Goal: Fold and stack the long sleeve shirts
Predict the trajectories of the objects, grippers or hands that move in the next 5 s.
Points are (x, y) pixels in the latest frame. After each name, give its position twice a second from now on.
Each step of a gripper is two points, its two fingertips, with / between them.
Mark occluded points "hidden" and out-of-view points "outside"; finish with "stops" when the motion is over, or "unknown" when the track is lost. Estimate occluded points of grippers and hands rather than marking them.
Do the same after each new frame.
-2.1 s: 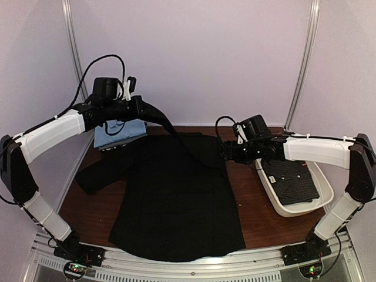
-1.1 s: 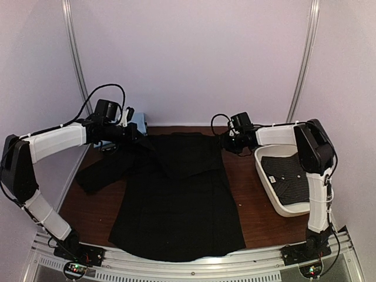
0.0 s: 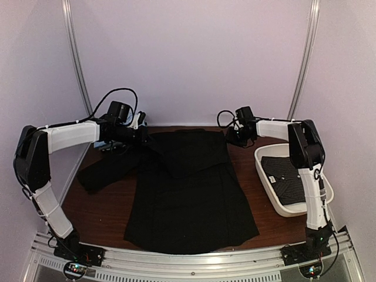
black long sleeve shirt: (177, 190) (177, 190) (177, 190) (177, 190) (177, 190) (176, 189) (173, 187) (168, 185) stops
robot's left gripper: (154, 143)/(154, 143) (157, 144)/(157, 144) (156, 145)/(156, 145) (156, 145)/(157, 145) (156, 145)/(156, 145) (157, 132)/(158, 132) (152, 102)/(152, 102) (132, 94)/(132, 94) (132, 90)/(132, 90) stops
robot's right gripper: (224, 141)/(232, 143) (223, 149)/(234, 151) (231, 181)/(243, 183) (244, 217)/(255, 219) (251, 229)/(260, 230) (255, 230)/(255, 230) (239, 214)/(239, 214) (220, 228)/(220, 228) (217, 234)/(217, 234) (211, 233)/(212, 233) (208, 232)/(209, 231)

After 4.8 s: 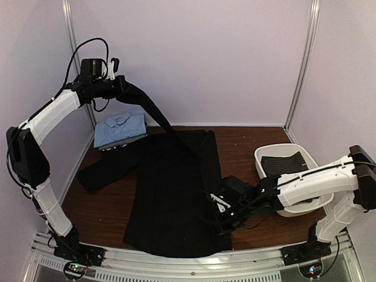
robot's left gripper: (131, 87)/(131, 87) (131, 87)/(131, 87) (130, 113)/(130, 113) (121, 121)/(121, 121) (115, 126)/(115, 126) (113, 139)/(113, 139) (114, 147)/(115, 147) (117, 155)/(117, 154) (121, 147)/(121, 147) (151, 122)/(151, 122) (208, 158)/(209, 158)
robot's right gripper: (210, 233)/(211, 232) (205, 234)/(207, 233) (202, 218)/(214, 216) (211, 159)/(219, 162) (203, 143)/(207, 144) (204, 142)/(206, 143) (204, 144)/(206, 145) (202, 143)/(205, 145) (202, 143)/(206, 145) (215, 123)/(220, 125) (238, 142)/(243, 144)

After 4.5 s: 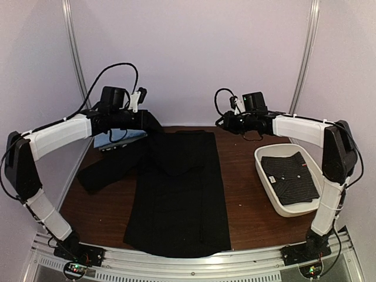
robot's left gripper: (155, 121)/(155, 121) (210, 163)/(210, 163) (214, 191)/(214, 191) (211, 209)/(211, 210) (206, 221)/(206, 221) (205, 218)/(208, 225) (184, 172)/(190, 174) (185, 165)/(192, 164) (185, 160)/(191, 159) (188, 146)/(193, 145) (195, 161)/(199, 160)
robot's right gripper: (217, 123)/(222, 126) (239, 143)/(245, 145) (245, 155)/(251, 157) (244, 165)/(250, 166) (241, 176)/(248, 177) (238, 181)/(244, 181) (224, 200)/(231, 199) (217, 207)/(224, 206) (215, 208)/(222, 207) (217, 205)/(223, 204) (219, 198)/(225, 197)

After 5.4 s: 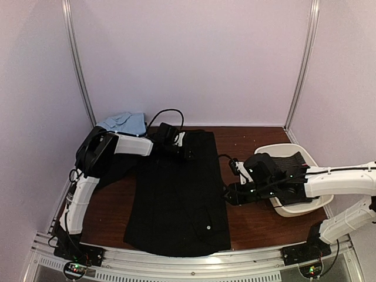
black long sleeve shirt: (167, 192) (167, 192) (167, 191) (167, 191) (167, 191) (167, 191) (167, 191) (167, 191) (169, 189) (177, 192) (178, 194)
robot's left gripper: (194, 159)/(197, 158) (201, 141)/(205, 140) (198, 146)/(202, 144) (191, 134)/(197, 132) (162, 140)/(169, 138) (103, 164)/(111, 160) (78, 180)/(87, 174) (84, 183)/(87, 181) (90, 145)/(91, 145) (161, 145)/(161, 145) (182, 164)/(190, 166)
robot's right gripper: (221, 197)/(228, 196) (222, 196)/(228, 196) (222, 197)/(229, 196) (222, 194)/(229, 193) (214, 180)/(221, 180) (212, 178)/(219, 178) (207, 178)/(214, 178) (208, 178)/(215, 178) (208, 176)/(215, 176) (210, 172)/(218, 172) (216, 173)/(223, 173)

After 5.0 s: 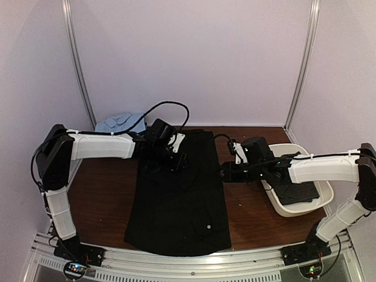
robot's left gripper: (182, 164)/(190, 167) (167, 161)/(176, 162) (162, 173)/(171, 172) (160, 175)/(170, 174) (164, 174)/(172, 174) (173, 174)/(175, 174) (185, 174)/(185, 174) (198, 173)/(198, 173) (203, 180)/(203, 180) (208, 178)/(208, 178) (213, 179)/(213, 179)
robot's right gripper: (216, 173)/(223, 173) (216, 173)/(223, 173) (216, 173)/(223, 173) (216, 173)/(223, 173) (215, 173)/(223, 174) (215, 174)/(222, 175) (213, 175)/(220, 175) (208, 170)/(218, 174) (204, 162)/(215, 168) (202, 162)/(213, 168) (205, 167)/(216, 173)

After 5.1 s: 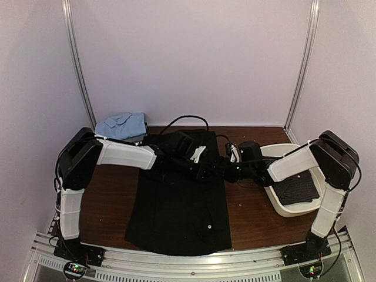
black long sleeve shirt: (179, 194) (179, 194) (179, 194) (179, 194) (179, 194) (179, 193) (179, 192) (179, 190) (179, 189) (180, 187) (182, 186)
robot's left gripper: (213, 179)/(213, 179) (213, 184)/(213, 184) (213, 184)/(213, 184) (213, 183)/(213, 183) (198, 176)/(203, 177) (149, 194)/(157, 194) (124, 228)/(133, 227) (122, 232)/(130, 231) (123, 234)/(128, 234) (127, 234)/(127, 234) (141, 216)/(141, 216)
robot's right gripper: (206, 166)/(216, 173) (206, 165)/(216, 171) (207, 169)/(216, 173) (209, 172)/(213, 173) (211, 171)/(211, 171) (207, 150)/(207, 150) (202, 129)/(202, 129) (200, 112)/(200, 112) (199, 105)/(199, 105) (198, 93)/(198, 93) (207, 89)/(207, 89)

